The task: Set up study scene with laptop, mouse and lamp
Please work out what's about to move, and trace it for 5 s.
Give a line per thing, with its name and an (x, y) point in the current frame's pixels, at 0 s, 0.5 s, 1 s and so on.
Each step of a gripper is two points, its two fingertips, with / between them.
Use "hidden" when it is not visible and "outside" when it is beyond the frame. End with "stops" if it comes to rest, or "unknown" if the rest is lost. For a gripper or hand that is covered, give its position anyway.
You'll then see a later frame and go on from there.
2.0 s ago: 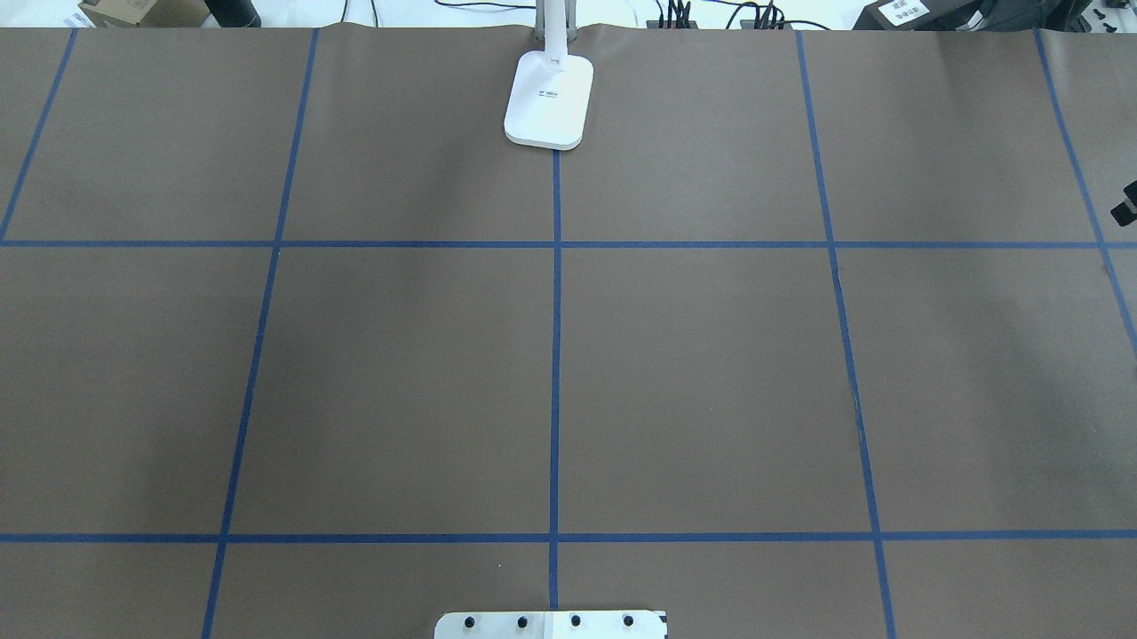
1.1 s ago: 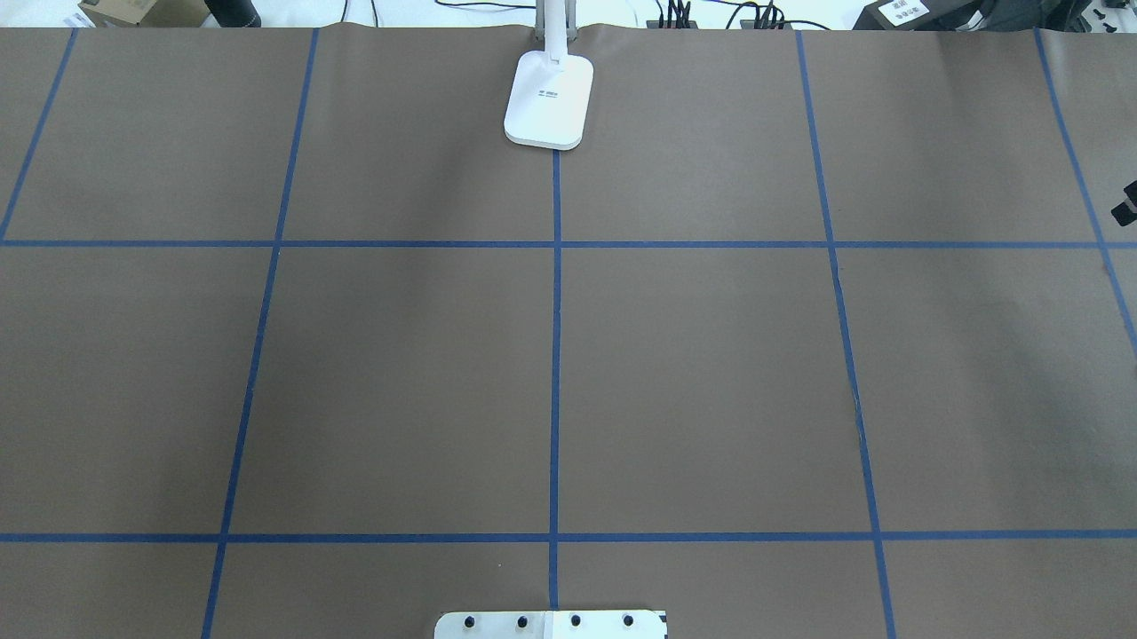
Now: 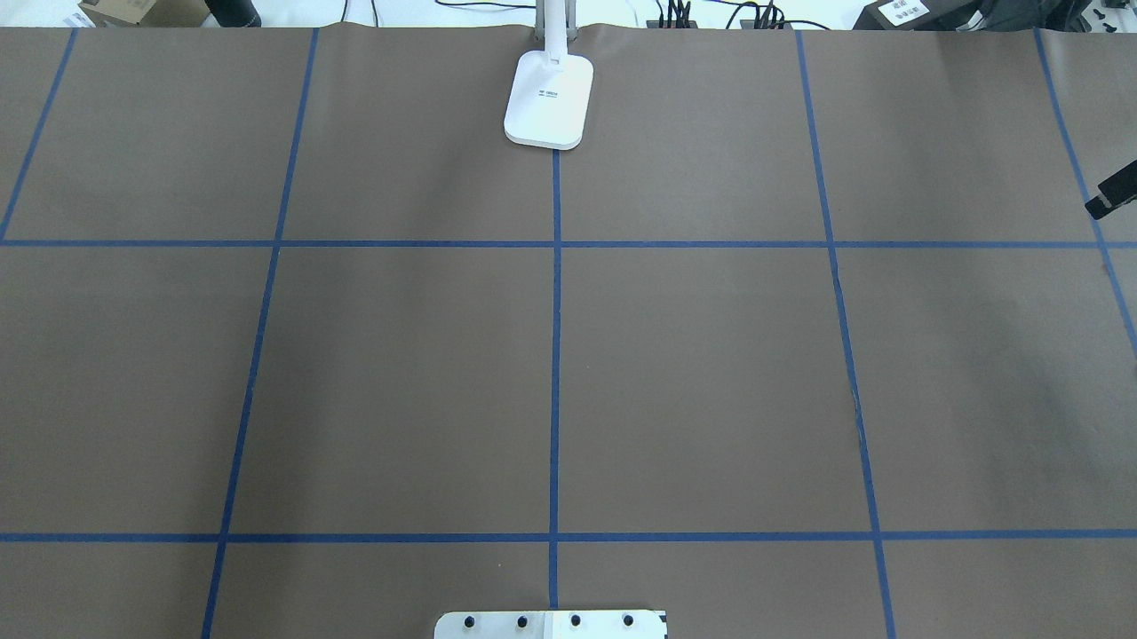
grey open laptop: hidden hidden hidden hidden hidden hidden hidden hidden (32, 217) (235, 217) (416, 226)
robot's left gripper: outside outside outside outside outside outside outside outside outside (125, 63)/(127, 59) (358, 104)/(359, 100)
robot's right gripper: (1094, 213)/outside (1071, 224)/(1130, 201) (1058, 234)/(1114, 212) (1049, 241)/(1104, 218) (1047, 242)/(1102, 219) (1047, 242)/(1101, 220) (1046, 243)/(1101, 220) (1042, 247)/(1097, 224) (1044, 250)/(1099, 228) stops

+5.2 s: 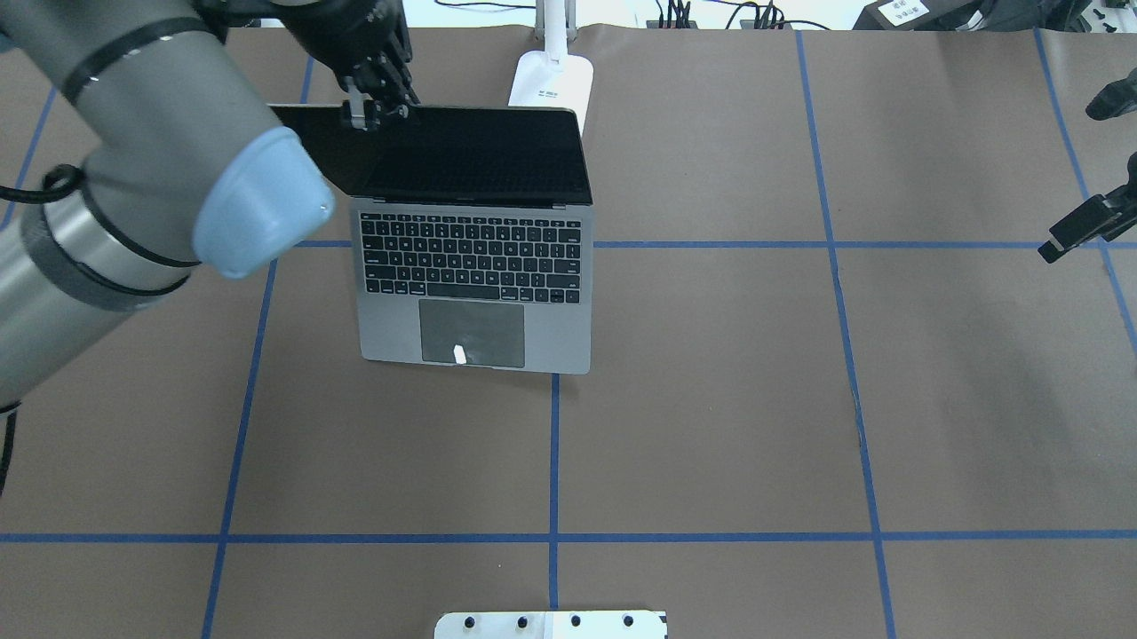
grey open laptop: (462, 233) (521, 244) (533, 243) (540, 240) stops
robot's left gripper: (413, 119)/(413, 115) (508, 130)/(508, 126) (533, 121)/(533, 118) (539, 135)/(539, 132) (534, 154)/(536, 122) (443, 206)/(460, 144) (313, 266)/(361, 197) (194, 296)/(269, 253) (56, 246)/(143, 233) outside/(56, 205) outside/(47, 197)
robot's right gripper: (1046, 256)/(1101, 236) (1047, 257)/(1102, 238) (1047, 258)/(1102, 239) (1047, 258)/(1103, 239) (1047, 258)/(1103, 239) (1046, 256)/(1101, 237) (1045, 254)/(1100, 235) (1066, 270)/(1124, 249) (1107, 315)/outside outside outside

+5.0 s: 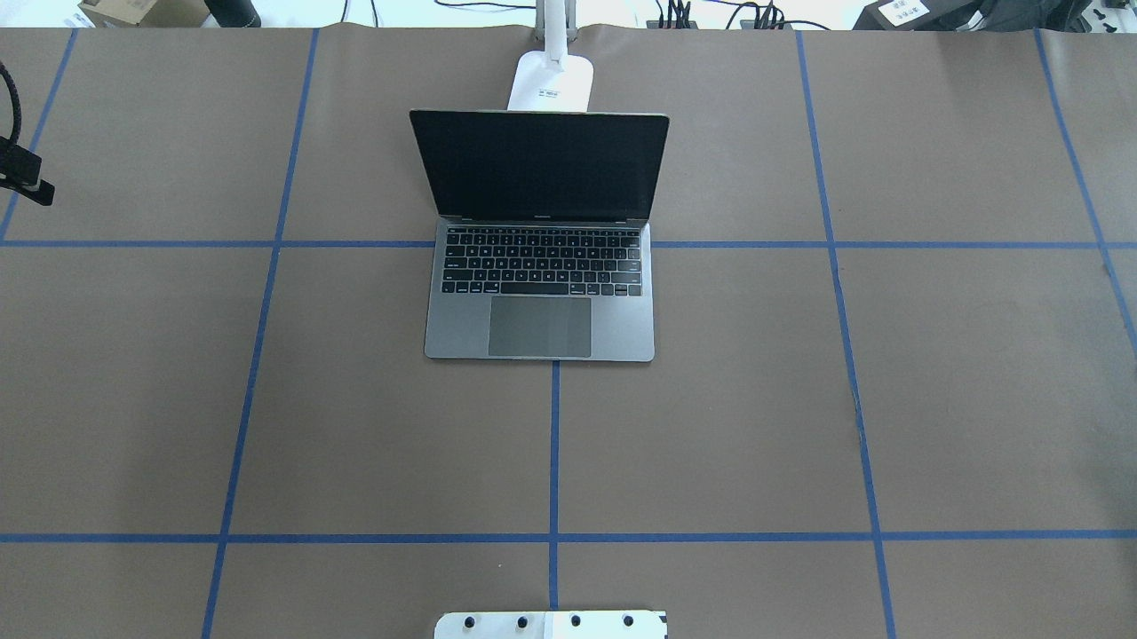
robot's left gripper: outside/(47, 196) outside/(49, 189) outside/(50, 184) outside/(50, 180) stops

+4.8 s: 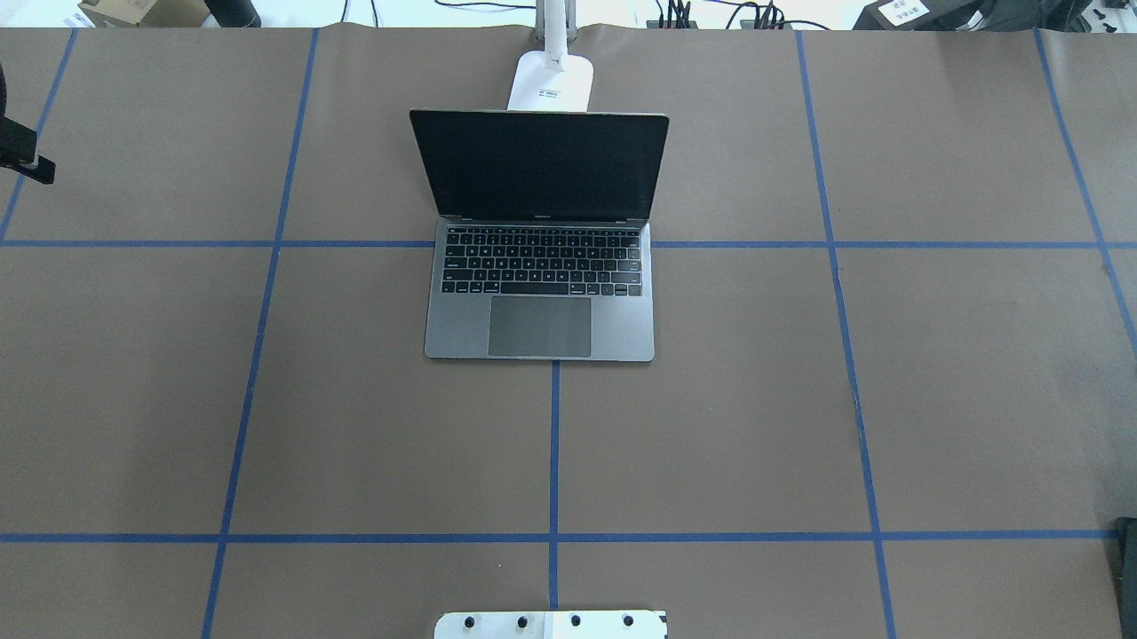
black mouse pad: (1132, 579) (1100, 494) (1054, 429) (1007, 365) (965, 317) (934, 296) (890, 284) (848, 277) (819, 270) (790, 262) (769, 265)
robot's right gripper: outside (1108, 450)/(1108, 450) (1026, 347)/(1026, 347) (988, 287)/(989, 287) (1006, 243)/(1006, 243) (968, 241)/(969, 241) (879, 229)/(879, 229) (811, 213)/(811, 213) (772, 202)/(772, 203) (735, 191)/(774, 205) (716, 160)/(775, 180)

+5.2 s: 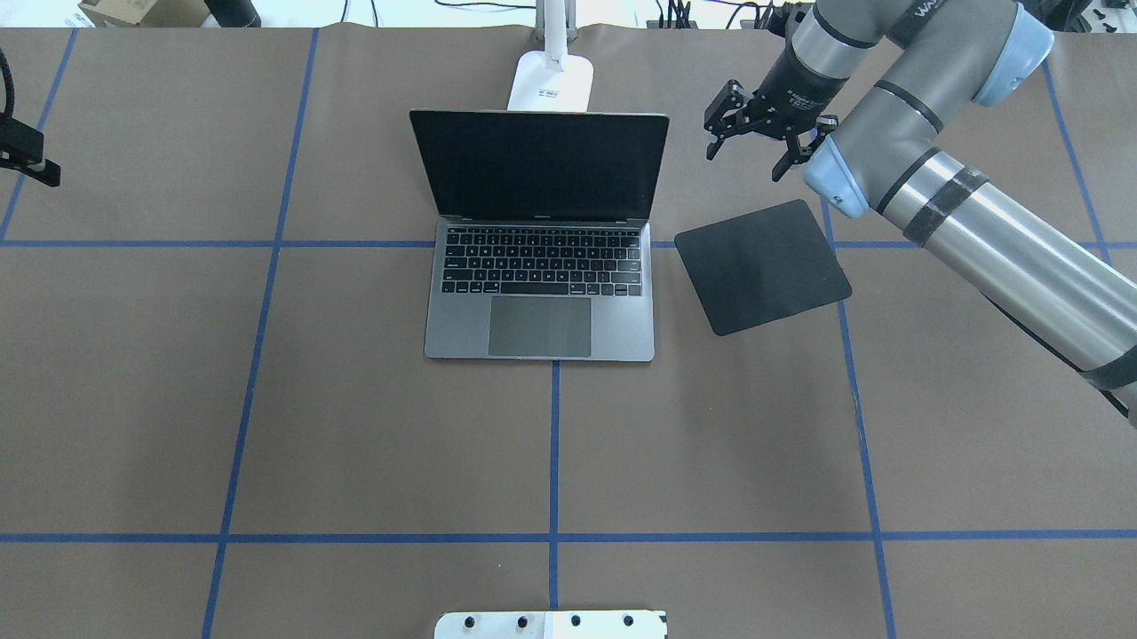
robot's left gripper: outside/(54, 178) outside/(56, 179) outside/(28, 224) outside outside outside outside outside outside outside outside
robot's right gripper: (717, 154)/(776, 174) (783, 169)/(841, 187) (920, 185)/(980, 196) (1025, 230)/(1089, 233) (1038, 233)/(1104, 235) (1036, 232)/(1102, 233) (1031, 231)/(1097, 232) (1028, 231)/(1094, 232) (1026, 233)/(1091, 234) stops

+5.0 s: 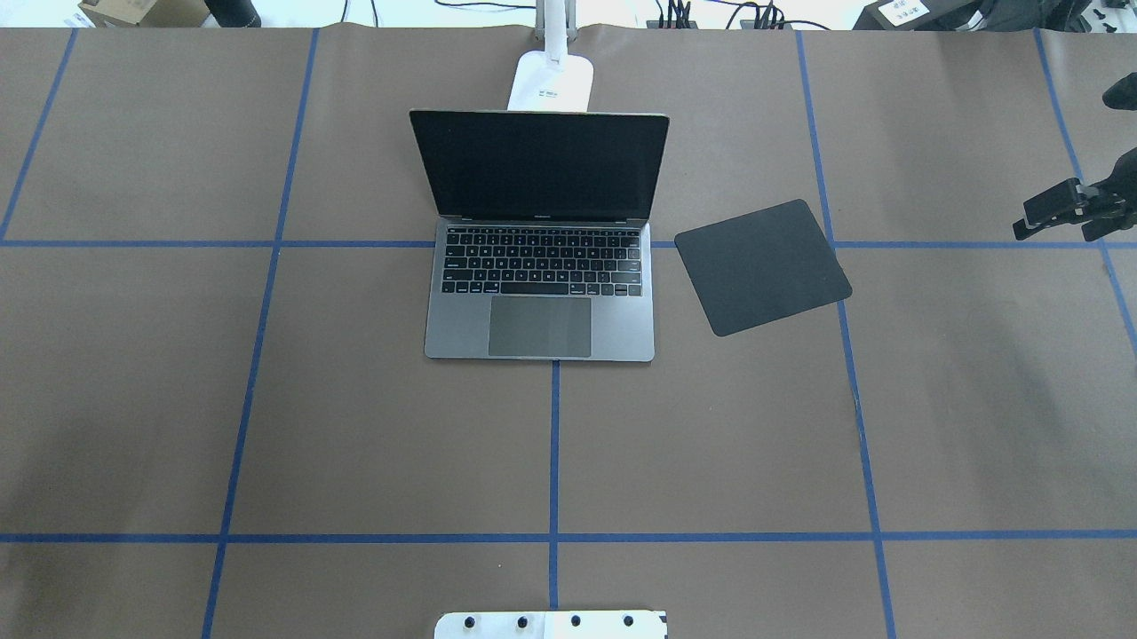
white computer mouse: hidden hidden hidden (4, 556) (57, 538) (190, 488) (373, 423) (564, 383) (691, 338) (743, 307) hidden
robot's left gripper: outside outside outside outside (43, 532)/(71, 552) (165, 481)/(197, 498) (349, 417)/(390, 428) (558, 374)/(604, 379) (698, 323)/(742, 323) (725, 284)/(767, 284) (722, 265)/(763, 266)

